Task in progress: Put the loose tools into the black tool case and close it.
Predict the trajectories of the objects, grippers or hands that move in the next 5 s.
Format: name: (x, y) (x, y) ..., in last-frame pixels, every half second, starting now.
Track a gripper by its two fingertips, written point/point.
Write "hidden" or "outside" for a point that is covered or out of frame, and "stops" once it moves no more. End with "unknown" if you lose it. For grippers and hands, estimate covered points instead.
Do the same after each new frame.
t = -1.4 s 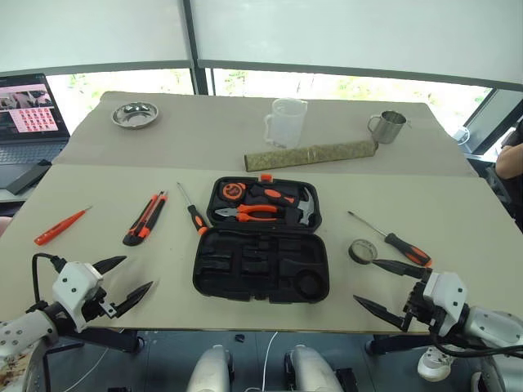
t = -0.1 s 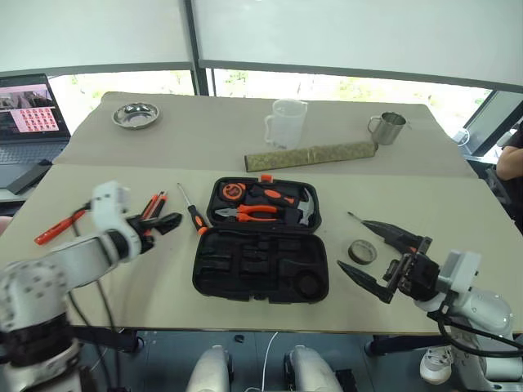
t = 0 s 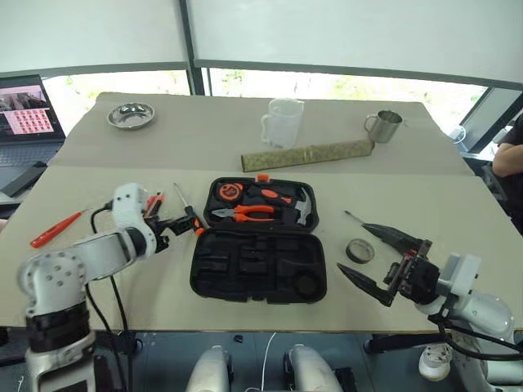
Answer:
black and orange screwdriver: (195, 212) (188, 210) (182, 208) (193, 200) (247, 233) (258, 240) (258, 240) (257, 242) stops
left gripper: (180, 220)/(196, 216) (179, 216)/(191, 215) (178, 212)/(186, 213) (186, 205)/(193, 208) (237, 232)/(240, 237) (249, 236)/(250, 244) (253, 236)/(253, 242) (262, 236)/(262, 241) (241, 219)/(244, 242) (198, 227)/(202, 263) (205, 232)/(207, 274)
right gripper: (361, 225)/(337, 263) (363, 229)/(338, 267) (365, 233)/(339, 271) (371, 244)/(346, 282) (384, 264)/(360, 302) (385, 269)/(361, 305) (381, 262)/(358, 298) (380, 263)/(356, 297) (445, 283)/(410, 306) (472, 270)/(438, 289) (432, 247)/(418, 260)

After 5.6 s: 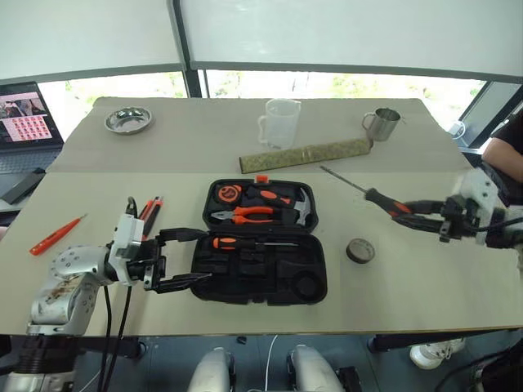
black and orange screwdriver: (375, 196) (280, 252) stops
red voltage tester pen: (61, 227) (61, 227) (61, 227) (61, 227) (61, 227) (61, 227) (61, 227) (61, 227) (57, 226) (81, 230) (145, 242)
left gripper: (209, 234)/(212, 275) (200, 243)/(203, 284) (188, 254)/(190, 295) (189, 254)/(191, 295) (191, 251)/(196, 291) (189, 251)/(195, 289) (65, 272)/(97, 284) (0, 247)/(20, 251) (49, 220)/(80, 216) (81, 227)/(105, 226) (143, 239)/(157, 242)
right gripper: (395, 205)/(391, 217) (304, 247)/(306, 261) (301, 247)/(302, 260) (291, 239)/(291, 247) (273, 247)/(274, 251) (266, 249)/(266, 253) (328, 227)/(321, 262) (318, 216)/(302, 260) (314, 204)/(296, 248) (324, 213)/(306, 256) (332, 228)/(319, 274)

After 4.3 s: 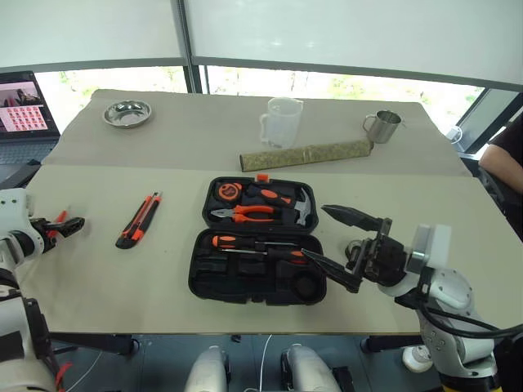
red voltage tester pen: (56, 225) (119, 237) (183, 249) (232, 263) (235, 258) stops
left gripper: (56, 222)/(84, 220) (118, 234)/(136, 236) (180, 246)/(189, 252) (229, 261)/(229, 269) (234, 256)/(233, 265) (238, 247)/(235, 276) (235, 247)/(234, 251) (246, 254)/(245, 258) (214, 231)/(221, 243) (119, 249)/(144, 258) (102, 228)/(134, 233)
right gripper: (321, 207)/(301, 249) (329, 222)/(314, 267) (337, 238)/(326, 284) (342, 252)/(336, 300) (341, 252)/(331, 299) (337, 250)/(326, 296) (333, 256)/(323, 301) (331, 252)/(321, 297) (340, 247)/(329, 291) (342, 237)/(325, 278) (334, 231)/(315, 272)

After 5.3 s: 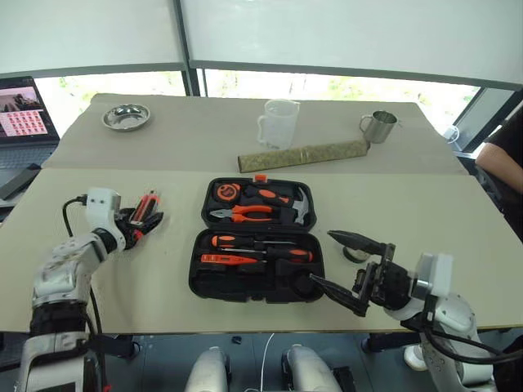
orange and black utility knife: (141, 220) (178, 239) (215, 259) (240, 275) (250, 277) (251, 281) (254, 286) stops
left gripper: (140, 210)/(163, 213) (178, 232)/(194, 239) (217, 254)/(224, 265) (243, 272)/(246, 284) (253, 275)/(254, 287) (253, 279)/(254, 290) (250, 282)/(251, 288) (256, 281)/(254, 286) (251, 265)/(252, 278) (225, 236)/(230, 264) (205, 223)/(210, 263)
right gripper: (327, 232)/(309, 274) (335, 242)/(320, 284) (344, 251)/(330, 293) (350, 258)/(337, 301) (350, 259)/(334, 302) (346, 256)/(331, 299) (344, 256)/(329, 298) (344, 256)/(328, 297) (361, 256)/(342, 295) (390, 250)/(368, 284) (390, 240)/(374, 271)

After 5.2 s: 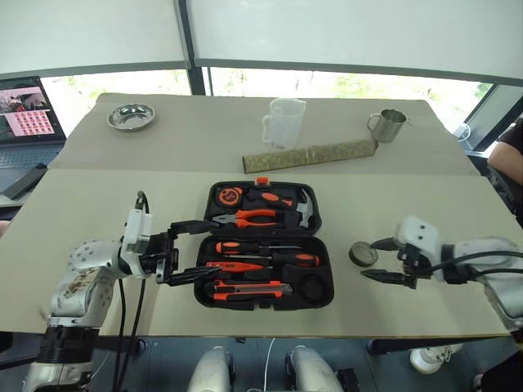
black and orange screwdriver: (254, 246) (254, 246) (254, 246) (254, 246) (254, 246) (256, 250) (258, 255) (258, 256) (258, 256) (258, 256) (251, 245)
black and orange screwdriver: (281, 257) (281, 257) (281, 257) (281, 257) (281, 257) (283, 262) (286, 268) (286, 269) (286, 269) (286, 269) (278, 255)
red voltage tester pen: (238, 265) (238, 265) (238, 265) (238, 265) (238, 265) (239, 269) (241, 276) (241, 277) (241, 277) (241, 277) (235, 262)
orange and black utility knife: (252, 288) (252, 288) (252, 288) (252, 288) (252, 288) (252, 292) (254, 301) (255, 302) (255, 302) (255, 302) (248, 286)
roll of black tape: (362, 252) (354, 254) (314, 280) (313, 284) (312, 286) (315, 292) (320, 300) (321, 301) (321, 301) (321, 301) (312, 283)
black tool case: (264, 247) (264, 247) (264, 247) (264, 247) (264, 247) (266, 250) (269, 256) (270, 257) (270, 257) (270, 257) (263, 244)
left gripper: (220, 225)/(222, 268) (213, 253)/(212, 296) (208, 268)/(205, 315) (195, 246)/(199, 280) (195, 233)/(202, 249) (211, 234)/(213, 237) (195, 234)/(202, 241) (210, 223)/(212, 228) (214, 220)/(214, 225) (212, 220)/(212, 225) (198, 222)/(203, 229)
right gripper: (370, 245)/(360, 272) (350, 257)/(346, 264) (311, 284)/(305, 296) (321, 249)/(320, 273) (322, 229)/(324, 249) (318, 238)/(319, 242) (350, 238)/(343, 245) (326, 228)/(325, 234) (318, 225)/(318, 230) (317, 225)/(317, 229) (323, 220)/(320, 225)

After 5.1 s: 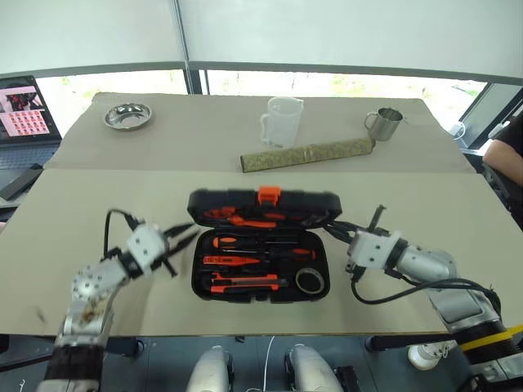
black tool case: (262, 243) (263, 265) (259, 256) (255, 247) (254, 241) (255, 239) (255, 239) (255, 239) (255, 239) (249, 239) (248, 239)
left gripper: (195, 223)/(200, 231) (159, 242)/(171, 257) (177, 240)/(183, 250) (195, 238)/(195, 243) (221, 232)/(221, 236) (248, 219)/(248, 222) (249, 218)/(249, 221) (250, 218)/(250, 222) (249, 219)/(249, 222) (244, 219)/(244, 222) (244, 220)/(244, 223)
right gripper: (324, 220)/(321, 225) (361, 248)/(352, 267) (327, 255)/(322, 266) (293, 261)/(291, 265) (297, 261)/(296, 264) (298, 268)/(298, 272) (295, 266)/(295, 269) (297, 265)/(297, 269) (290, 263)/(290, 267) (283, 257)/(283, 261) (275, 262)/(275, 266)

